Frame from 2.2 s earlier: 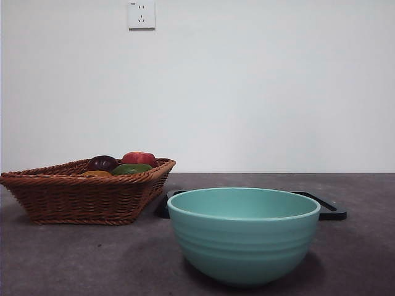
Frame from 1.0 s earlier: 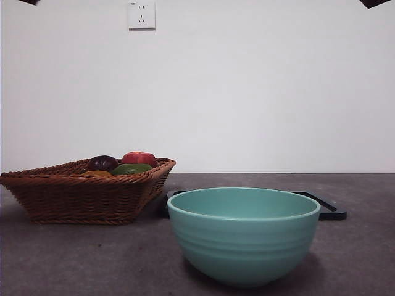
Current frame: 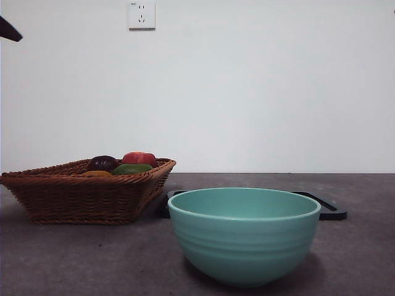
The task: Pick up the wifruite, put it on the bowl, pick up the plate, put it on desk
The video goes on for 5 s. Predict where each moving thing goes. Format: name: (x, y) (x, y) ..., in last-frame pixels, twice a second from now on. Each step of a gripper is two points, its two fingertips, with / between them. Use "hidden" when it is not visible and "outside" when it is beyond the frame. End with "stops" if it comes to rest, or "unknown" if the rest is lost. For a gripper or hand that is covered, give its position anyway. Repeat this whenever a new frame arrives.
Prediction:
orange round fruit: (96, 186) (96, 186) (96, 186) (95, 186) (89, 168) (107, 91) (206, 50) (243, 155) (250, 226) (241, 236) (240, 236)
left gripper: (21, 39)/(59, 0) (50, 81)/(107, 61) (70, 171)/(126, 167) (74, 186)/(117, 184) (73, 167)/(113, 168) (86, 89)/(134, 97) (177, 56)/(242, 52) (212, 155)/(282, 164) (221, 227)/(287, 236) (209, 235)/(285, 243) (196, 157)/(287, 149)

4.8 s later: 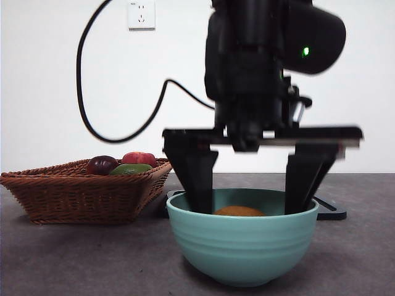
orange round fruit: (240, 236) (240, 236) (240, 236) (240, 236) (240, 236) (240, 236) (240, 236) (240, 236) (239, 228) (235, 203) hidden
teal bowl: (243, 236) (244, 236) (244, 236) (244, 236) (244, 236) (244, 236) (244, 236) (244, 236) (243, 228) (237, 192) (230, 167)
left gripper: (203, 232)/(291, 240) (187, 69)/(281, 41) outside outside outside outside outside outside outside outside outside
right gripper: outside outside outside outside outside (309, 62)/(376, 107) (293, 171)/(352, 177) (287, 208)/(319, 204) (286, 217)/(296, 210) (275, 181)/(284, 177) (259, 158)/(271, 158)

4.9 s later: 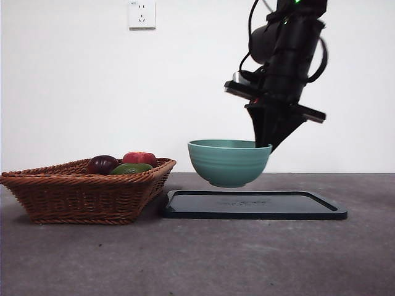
teal bowl: (230, 163) (233, 178) (235, 187) stops
left gripper: outside outside outside outside outside (179, 10)/(247, 0) (180, 60)/(252, 31) (207, 120)/(265, 110) (213, 168)/(268, 167) (214, 178)/(257, 178) (215, 185)/(249, 185)
right gripper: (261, 155)/(267, 155) (255, 164)/(282, 167) (252, 169)/(291, 175) outside outside outside outside outside outside outside outside

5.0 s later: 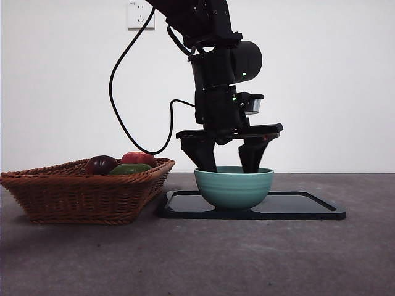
orange round fruit: hidden (230, 147) (225, 108) (144, 44) (83, 87) (84, 143) (98, 178) (100, 183) (101, 186) stops
left gripper: (215, 185)/(249, 185) (216, 150)/(247, 152) (210, 103)/(242, 105) (126, 35)/(165, 40) (64, 80)/(107, 84) (67, 139)/(105, 140) (80, 175)/(118, 175) (77, 176)/(128, 174) (67, 141)/(126, 137) (54, 92)/(116, 84) outside

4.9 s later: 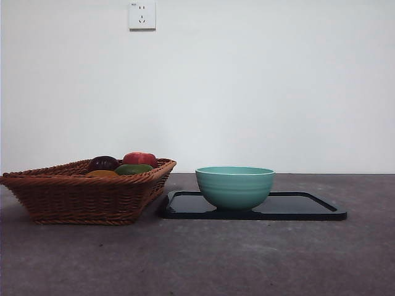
teal bowl: (235, 187) (235, 187) (235, 187) (235, 187) (235, 187) (235, 187) (235, 186) (242, 151) (272, 152) (262, 215) (253, 238)
right gripper: outside outside outside outside (268, 90)/(347, 116) (261, 127)/(326, 146) (251, 179)/(295, 186) (275, 144)/(280, 143) (312, 135)/(320, 131) (307, 204)/(316, 197) (294, 192)/(351, 195)

